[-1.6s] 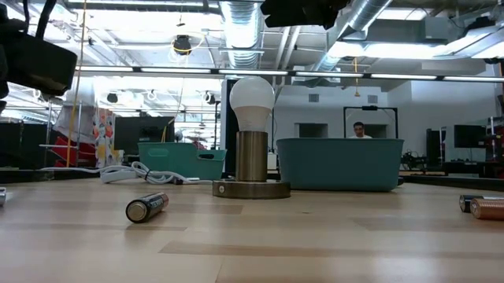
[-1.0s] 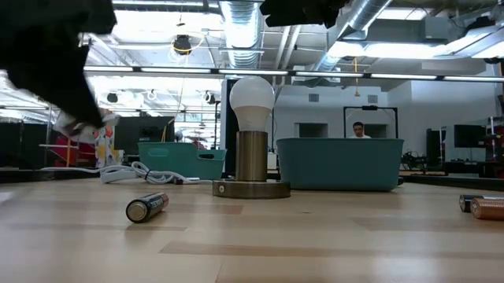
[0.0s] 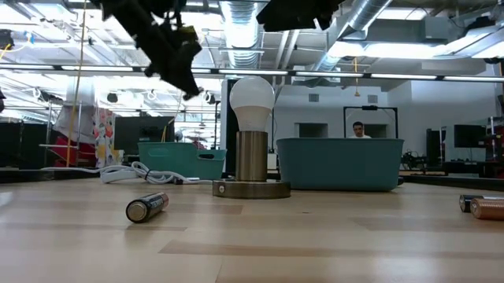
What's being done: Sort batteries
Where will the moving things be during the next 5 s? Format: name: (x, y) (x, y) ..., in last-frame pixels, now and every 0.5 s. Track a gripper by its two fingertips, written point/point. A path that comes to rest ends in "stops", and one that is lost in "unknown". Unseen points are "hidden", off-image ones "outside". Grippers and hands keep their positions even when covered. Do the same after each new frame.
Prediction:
robot's left gripper: (194, 94)/(196, 94) (191, 121)/(192, 120) (199, 145)/(204, 143) (209, 118)/(215, 114) (206, 98)/(206, 93) (181, 76)/(178, 67) (152, 55)/(139, 42) (129, 55)/(107, 41) (123, 52)/(99, 37) (123, 53)/(99, 37) (122, 57)/(97, 43)
robot's right gripper: (259, 20)/(266, 28) (265, 5)/(273, 15) (268, 16)/(277, 26) (318, 50)/(323, 57) (355, 45)/(355, 58) (302, 30)/(309, 54) (192, 21)/(225, 61) (95, 117)/(165, 141) (126, 156)/(191, 168) (123, 178)/(188, 188) (131, 202)/(191, 208)

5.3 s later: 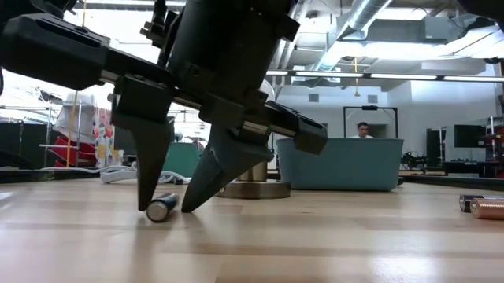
black and copper battery: (162, 207) (176, 207) (190, 207) (204, 205) hidden hidden hidden hidden (337, 112) hidden hidden
robot's left gripper: (122, 57)/(97, 42) (122, 57)/(98, 42) (121, 58)/(97, 44) (121, 59)/(97, 44) (120, 64)/(96, 50) (130, 66)/(112, 54) (147, 70)/(136, 59) (163, 81)/(158, 73) (173, 90)/(173, 82) (182, 93)/(184, 85) (181, 106)/(183, 98)
robot's right gripper: (156, 218)/(201, 220) (184, 232)/(218, 230) (195, 229)/(203, 228) (188, 157)/(195, 158) outside outside (312, 39)/(314, 39) (326, 103)/(328, 104) (319, 106)/(323, 108) (306, 94)/(313, 98) (298, 65)/(302, 72)

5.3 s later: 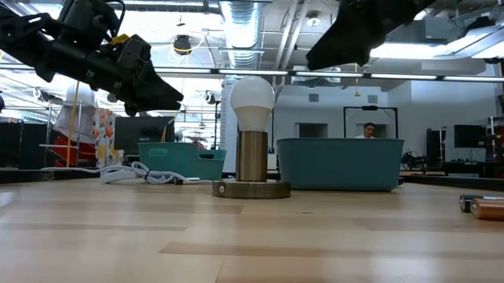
black and silver battery: (187, 181) (187, 181) (187, 181) (187, 181) (187, 181) (187, 181) (187, 181) (189, 181) (191, 181) (195, 142) (196, 121)
robot's left gripper: (181, 106)/(183, 98) (181, 105)/(183, 98) (180, 141)/(182, 137) (181, 170)/(185, 172) (180, 170)/(186, 172) (182, 181)/(188, 183) (181, 187)/(186, 188) (180, 191)/(182, 191) (183, 187)/(184, 187) (194, 149)/(195, 148) (192, 123)/(194, 122)
robot's right gripper: (307, 58)/(309, 66) (330, 78)/(331, 87) (320, 80)/(323, 87) stops

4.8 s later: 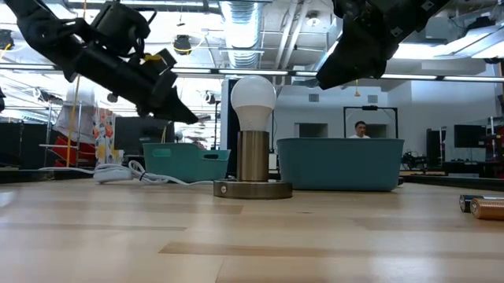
black and silver battery: (198, 119) (191, 124) (183, 130) hidden hidden hidden hidden hidden hidden hidden hidden
robot's left gripper: (196, 121)/(197, 121) (188, 125)/(190, 125) (179, 130)/(183, 130) (178, 130)/(185, 129) (179, 117)/(186, 116) (180, 113)/(185, 111) (173, 104)/(177, 100) (173, 104)/(177, 100) (175, 101)/(177, 96) stops
robot's right gripper: (317, 78)/(321, 86) (317, 78)/(321, 86) (317, 78)/(321, 86) (317, 78)/(321, 86) (318, 78)/(321, 86) (317, 78)/(321, 86) (318, 79)/(321, 85) (324, 75)/(326, 83) (355, 103)/(356, 110) (418, 120)/(414, 124) (445, 118)/(443, 123)

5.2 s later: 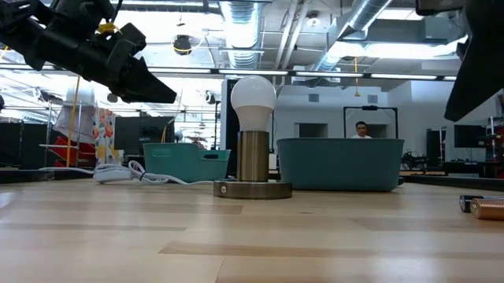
black battery with red marking: (485, 204) (485, 204) (485, 204) (485, 204) (485, 204) (485, 204) (485, 204) (485, 204) (481, 203) (476, 202) (473, 201)
robot's right gripper: (451, 114)/(449, 119) (456, 154)/(452, 156) (490, 171)/(470, 165) (490, 182)/(473, 171) (462, 179)/(450, 168) (471, 181)/(456, 169) (477, 182)/(459, 170) (502, 196)/(482, 181) (501, 207)/(481, 192) (486, 219)/(473, 204) (458, 214)/(456, 207)

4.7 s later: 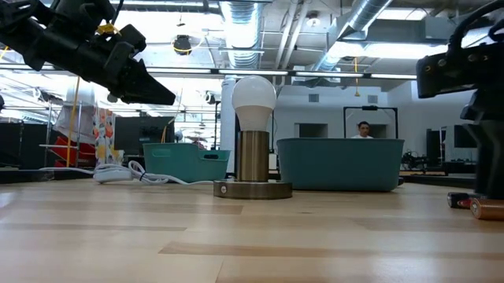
black battery with red marking: (474, 201) (471, 201) (449, 182) (404, 134) (358, 87) (272, 35) (231, 45) (214, 61) (193, 79) (184, 111) hidden
robot's left gripper: (174, 101)/(175, 98) (174, 101)/(175, 98) (174, 101)/(175, 98) (174, 101)/(175, 98) (174, 101)/(175, 98) (174, 102)/(175, 98) (173, 95)/(173, 91) (166, 71)/(163, 64) (159, 56)/(155, 48) (150, 52)/(145, 44) (150, 57)/(145, 50)
robot's right gripper: (475, 218)/(467, 205) (453, 212)/(452, 208) (447, 208)/(446, 205) (412, 194)/(412, 191) (351, 90)/(351, 92) (267, 32)/(269, 34) (214, 48)/(217, 50) (212, 58)/(215, 60) (191, 74)/(194, 76) (180, 104)/(185, 106) (187, 92)/(197, 96)

